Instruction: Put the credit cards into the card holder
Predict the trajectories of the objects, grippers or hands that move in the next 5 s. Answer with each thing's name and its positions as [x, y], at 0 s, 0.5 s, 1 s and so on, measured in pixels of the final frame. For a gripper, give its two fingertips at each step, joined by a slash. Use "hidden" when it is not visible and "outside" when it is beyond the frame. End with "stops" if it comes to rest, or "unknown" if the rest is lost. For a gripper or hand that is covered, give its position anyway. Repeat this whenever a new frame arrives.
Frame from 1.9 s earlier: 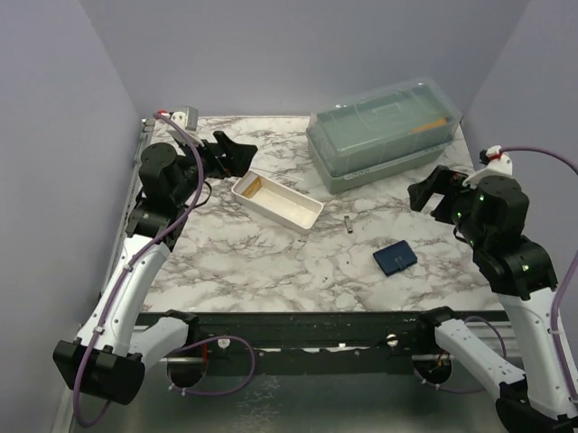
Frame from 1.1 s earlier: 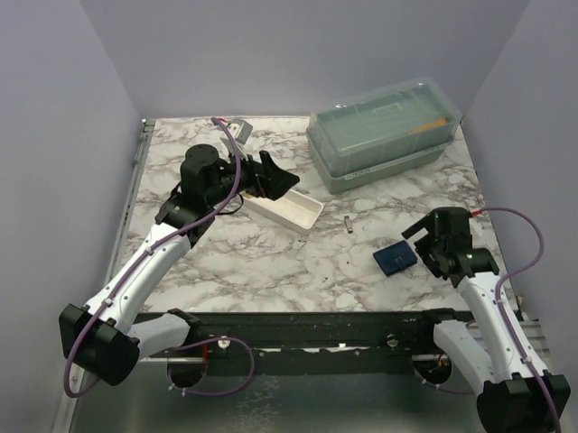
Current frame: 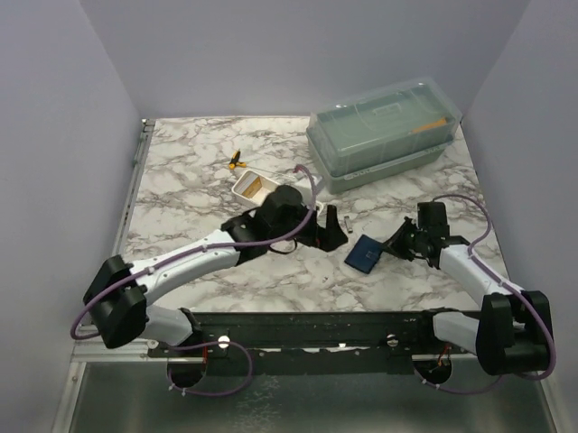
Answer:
blue card holder: [364, 254] hidden hidden [339, 259] [341, 272] [339, 274] [338, 275] [338, 275] [341, 274] [345, 279] [349, 280]
robot's left gripper: [322, 229]/[346, 238] [343, 261]/[370, 278] [352, 258]/[362, 265] [335, 261]/[336, 261] [341, 280]/[343, 280] [335, 283]/[342, 283] [334, 284]/[336, 284] [335, 283]/[336, 283] [337, 283]/[338, 282] [341, 287]/[342, 286] [341, 288]/[342, 288]
robot's right gripper: [381, 247]/[381, 247] [373, 241]/[373, 241] [371, 244]/[371, 244] [358, 254]/[366, 260] [345, 262]/[351, 267] [344, 267]/[349, 272] [344, 268]/[349, 273] [339, 269]/[343, 274] [336, 268]/[340, 273] [336, 257]/[338, 259] [350, 251]/[361, 259]

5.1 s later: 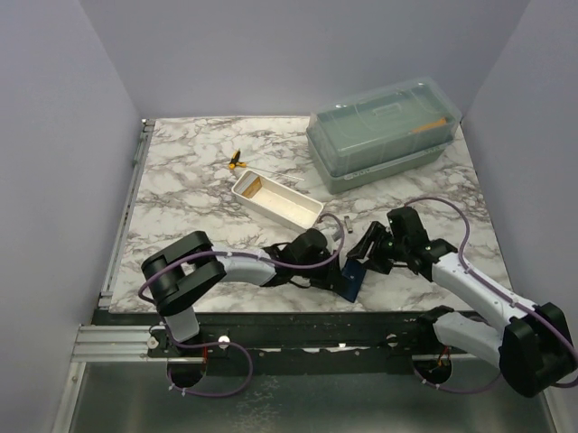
blue card holder: [350, 280] [344, 273] [342, 273] [339, 272] [334, 266] [332, 271] [331, 274] [329, 272] stops
robot's left gripper: [345, 287]/[346, 288] [341, 278]/[342, 279] [333, 270]/[348, 277] [331, 264]/[349, 273] [332, 255]/[345, 260] [332, 252]/[346, 255] [334, 247]/[336, 248] [333, 246]/[333, 246] [322, 246]/[322, 246] [306, 253]/[306, 253] [308, 253]/[308, 253]
robot's right gripper: [349, 255]/[362, 264] [350, 257]/[356, 261] [354, 260]/[354, 260] [352, 260]/[352, 260] [349, 255]/[349, 255] [347, 265]/[347, 265] [346, 269]/[346, 269] [350, 272]/[355, 274] [341, 268]/[352, 273] [335, 267]/[347, 273] [332, 263]/[344, 269]

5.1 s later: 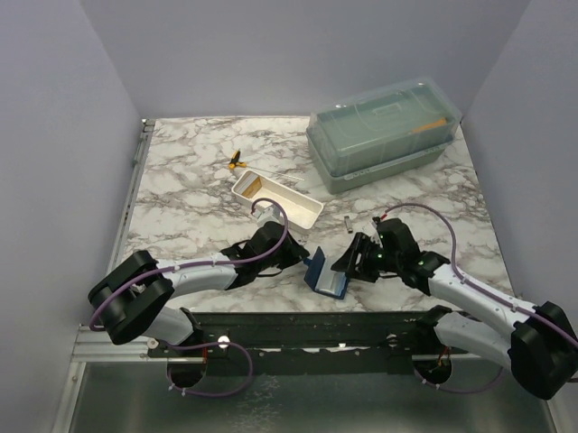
blue card holder: [326, 274] [326, 275] [328, 277] [329, 278] [330, 279] [319, 283] [312, 285] [308, 285] [309, 284] [330, 279] [325, 279]
robot's left gripper: [308, 253]/[308, 253] [308, 253]/[308, 253] [307, 258]/[307, 258] [306, 263]/[307, 262] [295, 271]/[313, 265] [286, 271]/[303, 265] [269, 276]/[284, 268] [267, 278]/[278, 272] [276, 273]/[284, 269] [308, 263]/[318, 259] [287, 260]/[305, 254]
robot's right gripper: [333, 267]/[345, 273] [330, 269]/[341, 276] [320, 266]/[330, 273] [313, 264]/[323, 271] [313, 262]/[322, 270] [304, 267]/[312, 274] [299, 271]/[302, 275] [289, 271]/[296, 277] [301, 272]/[301, 272] [320, 268]/[320, 268] [315, 267]/[319, 269]

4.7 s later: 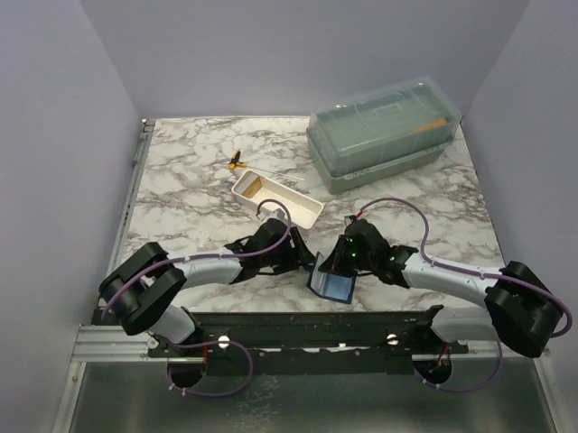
blue card holder: [331, 281] [322, 279] [321, 279] [316, 278] stops
robot's left gripper: [299, 265]/[315, 259] [286, 258]/[303, 253] [282, 260]/[292, 256] [279, 255]/[288, 252] [298, 255]/[299, 255] [306, 267]/[306, 267] [302, 270]/[302, 270] [302, 266]/[302, 266] stops
robot's right gripper: [321, 268]/[321, 268] [307, 268]/[311, 270] [299, 267]/[309, 271] [296, 276]/[303, 279] [292, 279]/[301, 282] [300, 281]/[308, 284] [326, 277]/[330, 279] [333, 270]/[339, 272] [329, 272]/[349, 273] [329, 272]/[351, 271] [337, 271]/[359, 272]

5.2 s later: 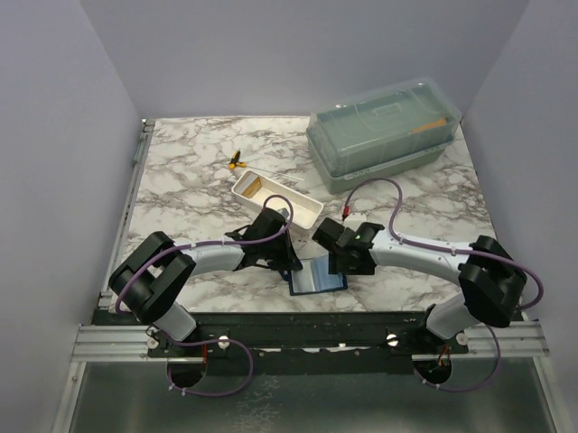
robot's left gripper: [301, 266]/[301, 266] [301, 266]/[301, 266] [301, 266]/[301, 266] [301, 266]/[301, 266] [301, 266]/[301, 266] [301, 268]/[301, 268] [303, 268]/[303, 268] [304, 267]/[304, 267] [307, 266]/[307, 266] [303, 234]/[317, 232] [251, 178]/[280, 177]
robot's right gripper: [338, 269]/[361, 270] [324, 270]/[348, 269] [331, 271]/[355, 271] [338, 271]/[362, 272] [313, 265]/[334, 265] [315, 271]/[330, 271] [310, 269]/[321, 270] [307, 262]/[319, 264] [320, 270]/[330, 271] [321, 267]/[334, 269] [315, 260]/[328, 261]

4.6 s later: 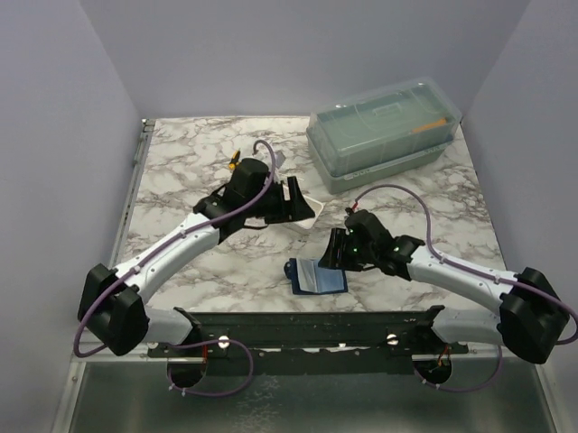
gold credit card: hidden hidden [253, 187] [252, 187] [250, 187] [249, 187] [248, 187] [248, 187] [248, 187] [252, 189] [263, 197]
robot's left gripper: [295, 216]/[314, 214] [242, 183]/[270, 184] [236, 178]/[258, 184] [237, 180]/[251, 185] [238, 180]/[250, 184] [243, 179]/[245, 180] [240, 180]/[247, 182] [241, 182]/[245, 184] [244, 182]/[244, 182] [245, 177]/[245, 177] [252, 157]/[252, 157]
robot's right gripper: [320, 264]/[332, 265] [316, 259]/[328, 261] [317, 265]/[330, 266] [317, 264]/[329, 265] [317, 265]/[329, 266] [317, 265]/[329, 266] [316, 265]/[328, 266] [316, 265]/[328, 266] [316, 265]/[328, 266] [316, 266]/[328, 267] [311, 257]/[323, 258]

